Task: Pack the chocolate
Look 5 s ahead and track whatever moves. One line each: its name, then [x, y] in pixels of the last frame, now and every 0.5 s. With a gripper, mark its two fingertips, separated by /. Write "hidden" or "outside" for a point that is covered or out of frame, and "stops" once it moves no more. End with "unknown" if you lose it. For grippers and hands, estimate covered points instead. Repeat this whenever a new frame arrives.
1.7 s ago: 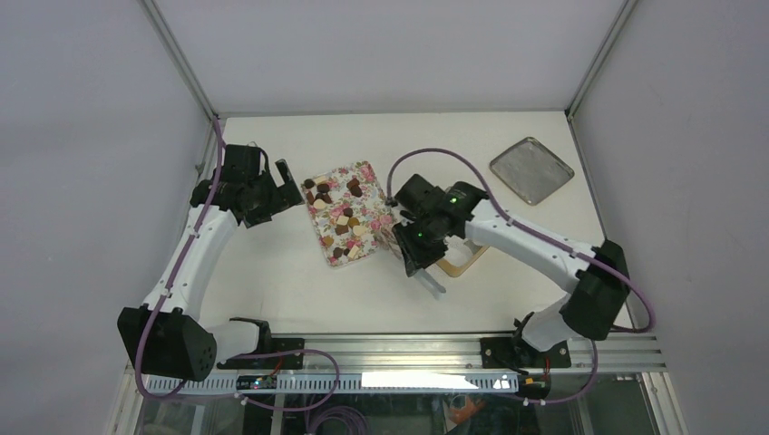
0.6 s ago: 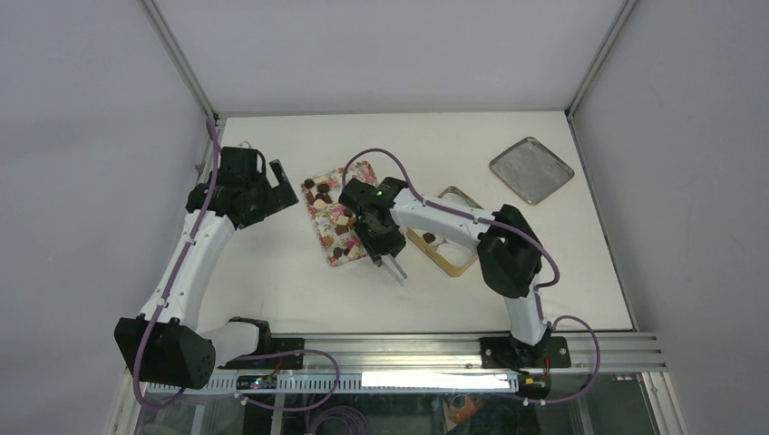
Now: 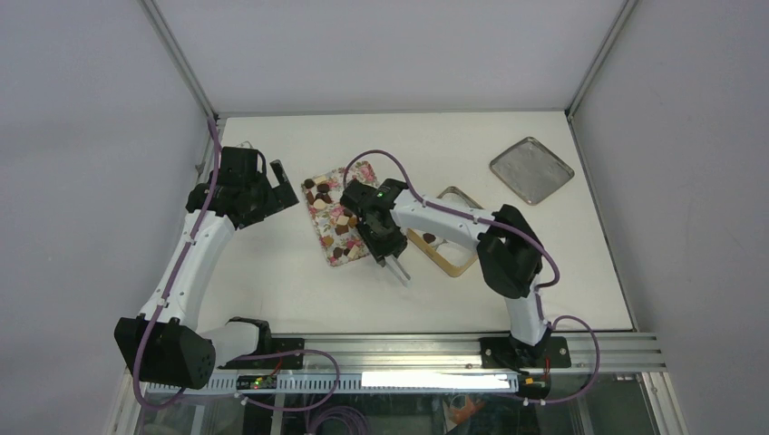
metal tongs: [381, 251] [433, 252] [467, 265] [470, 278] [470, 277] [470, 275] [495, 246] [525, 242] [541, 250] stops
robot's left gripper: [261, 217]/[295, 201] [264, 218]/[297, 203] [267, 219]/[300, 203] [269, 217]/[302, 202] [269, 217]/[302, 202] [269, 217]/[302, 202] [271, 217]/[304, 202] [273, 217]/[305, 202] [272, 217]/[305, 201] [276, 210]/[308, 194] [276, 204]/[308, 188]
robot's right gripper: [384, 262]/[394, 256] [407, 251]/[418, 246] [467, 277]/[479, 276] [467, 287]/[480, 286] [469, 285]/[481, 284] [467, 284]/[482, 283] [480, 255]/[492, 256] [527, 245]/[536, 250] [526, 243]/[551, 261] [508, 166]/[535, 180] [491, 151]/[509, 162]

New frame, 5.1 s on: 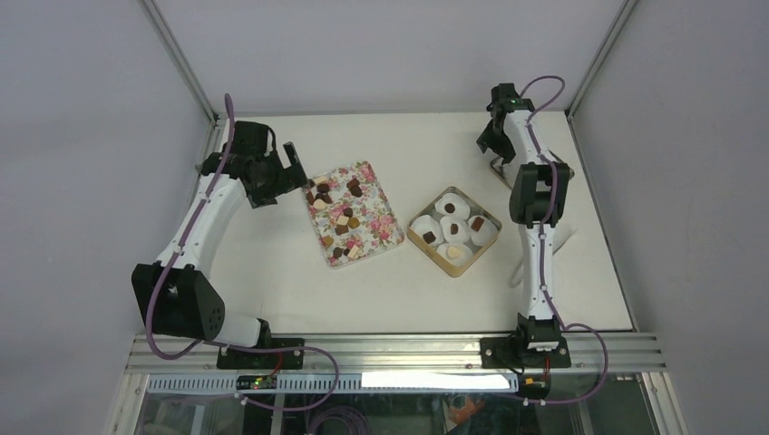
yellow bear-print tin lid: [531, 171] [501, 157] [468, 145] [407, 137] [382, 153] [387, 185] [391, 204] [388, 215] [381, 206] [373, 208] [369, 206]
robot's left gripper: [275, 201]/[308, 186] [275, 202]/[308, 188] [278, 192]/[310, 177] [286, 167]/[318, 158] [310, 147]/[332, 171] [320, 150]/[328, 185] [331, 161]/[328, 194] [336, 164]/[328, 197] [356, 176]/[344, 204] [351, 195]/[349, 200] [353, 193]/[351, 196]
robot's right gripper: [487, 152]/[504, 163] [489, 159]/[489, 159] [448, 129]/[448, 129] [401, 128]/[401, 128] [395, 151]/[395, 151] [419, 198]/[419, 198] [424, 211]/[424, 211] [423, 221]/[423, 221] [419, 209]/[419, 209] [413, 198]/[413, 198] [421, 172]/[417, 172]

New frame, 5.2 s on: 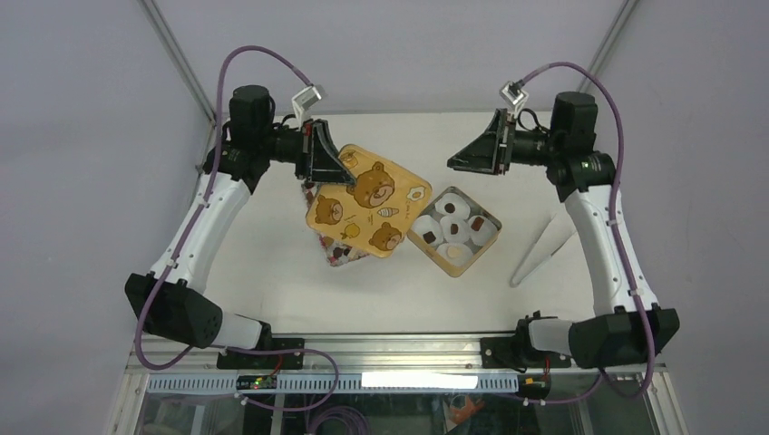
yellow bear-print tin lid: [369, 201] [385, 166] [392, 168] [419, 170] [444, 183] [456, 202] [461, 213] [464, 220] [468, 222] [473, 223] [480, 217]
square tin with paper cups: [454, 231] [454, 231] [454, 231] [454, 231] [454, 231] [454, 231] [455, 234] [459, 238] [463, 244] [469, 249] [470, 250]
white chocolate piece: [453, 251] [453, 251] [453, 251] [453, 251] [453, 251] [453, 251] [454, 254] [459, 258] [463, 264] [467, 270] [467, 270]
robot's left gripper: [358, 178]/[357, 179] [371, 139]/[370, 137] [375, 140]/[374, 138] [384, 156]/[381, 137] [376, 164]/[388, 143] [391, 185]/[410, 167] [409, 199]/[431, 188] [414, 207]/[437, 197] [419, 214]/[439, 209] stops
robot's right gripper: [446, 162]/[452, 166] [445, 189]/[453, 202] [421, 176]/[426, 187] [428, 173]/[428, 174] [484, 191]/[484, 192] [473, 201]/[473, 202] [476, 215]/[476, 216] [482, 227]/[482, 228] [484, 240]/[486, 252] [492, 239]/[501, 264] [496, 241]/[510, 265]

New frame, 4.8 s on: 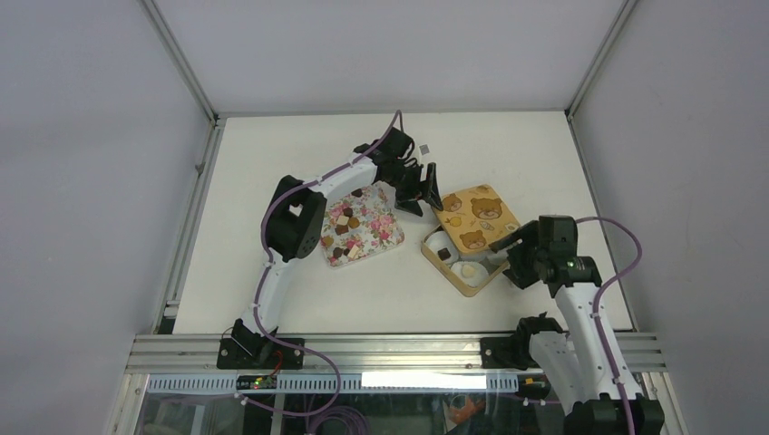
yellow bear-print tin lid: [477, 220] [485, 210] [499, 194] [508, 184] [508, 184] [508, 184] [508, 184] [508, 184] [499, 180] [457, 166] [452, 165]
square tin with paper cups: [470, 250] [470, 250] [470, 250] [471, 250] [467, 246] [461, 241] stops
white chocolate piece: [467, 270] [467, 270] [467, 270] [467, 270] [462, 265] [452, 260] [446, 257] stops
robot's left gripper: [423, 214]/[443, 209] [423, 214]/[443, 208] [416, 205]/[438, 200] [431, 257]/[454, 257] [432, 263]/[454, 261] [416, 226]/[438, 219] [418, 194]/[445, 188] [424, 178]/[448, 167] [414, 179]/[435, 165] [413, 182]/[433, 168] [408, 173]/[429, 160]
robot's right gripper: [492, 245]/[505, 270] [503, 200]/[523, 221] [496, 180]/[515, 199] [508, 227]/[525, 241] [509, 248]/[514, 252] [486, 256]/[492, 262] [516, 191]/[538, 209] [540, 170]/[559, 190] [521, 172]/[537, 192] [475, 161]/[490, 180] [473, 158]/[492, 172]

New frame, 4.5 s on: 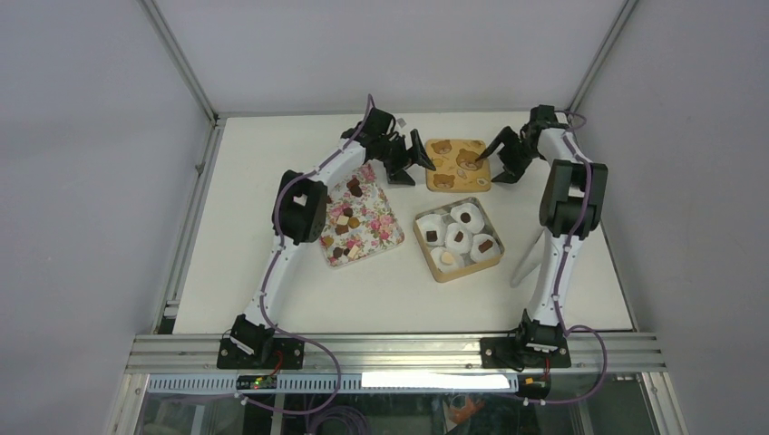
yellow bear-print tin lid: [458, 166] [453, 165] [448, 164] [444, 163] [448, 160] [454, 150] [458, 175] [455, 207] [454, 216] [454, 218] [453, 223]
robot's left gripper: [414, 182]/[434, 168] [408, 174]/[429, 161] [417, 169]/[434, 155] [413, 168]/[430, 152] [418, 171]/[435, 156] [410, 176]/[429, 161] [394, 173]/[414, 158] [406, 218]/[425, 203] [407, 225]/[426, 210] [414, 241]/[432, 228] [419, 244]/[434, 233]
robot's right gripper: [478, 161]/[493, 180] [473, 160]/[492, 174] [462, 151]/[480, 165] [458, 153]/[468, 170] [448, 157]/[449, 162] [455, 154]/[456, 155] [466, 185]/[467, 186] [460, 212]/[460, 213] [458, 222]/[459, 222] [459, 224]/[460, 225] [463, 229]/[465, 231]

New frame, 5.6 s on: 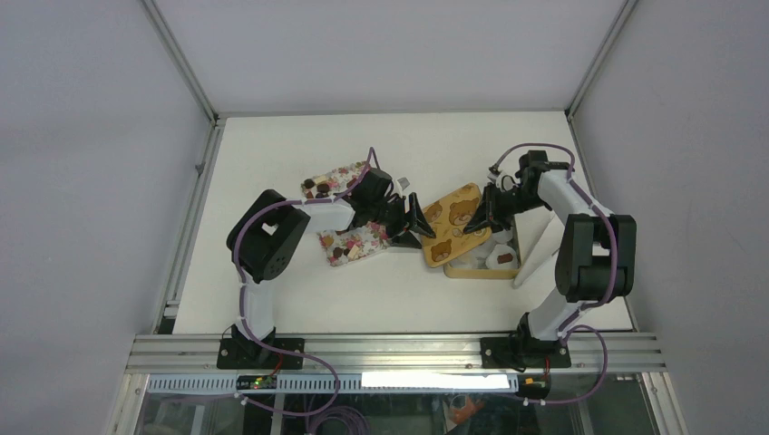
yellow bear-print tin lid: [455, 225] [457, 231] [455, 233] [452, 231] [450, 209] [439, 187] [435, 191] [436, 198] [435, 201] stops
robot's left gripper: [422, 245]/[436, 236] [424, 243]/[438, 233] [424, 248]/[438, 238] [423, 250]/[438, 239] [414, 233]/[434, 220] [401, 211]/[414, 198] [408, 204]/[411, 198] [408, 201]/[409, 200] stops
robot's right gripper: [465, 231]/[466, 232] [466, 236]/[472, 240] [472, 238]/[483, 244] [471, 236]/[473, 237] [466, 217]/[467, 218] [464, 200]/[464, 200] [462, 206]/[463, 207] [468, 208]/[477, 216] [521, 229]/[534, 236] [519, 239]/[529, 243] [516, 238]/[519, 240]

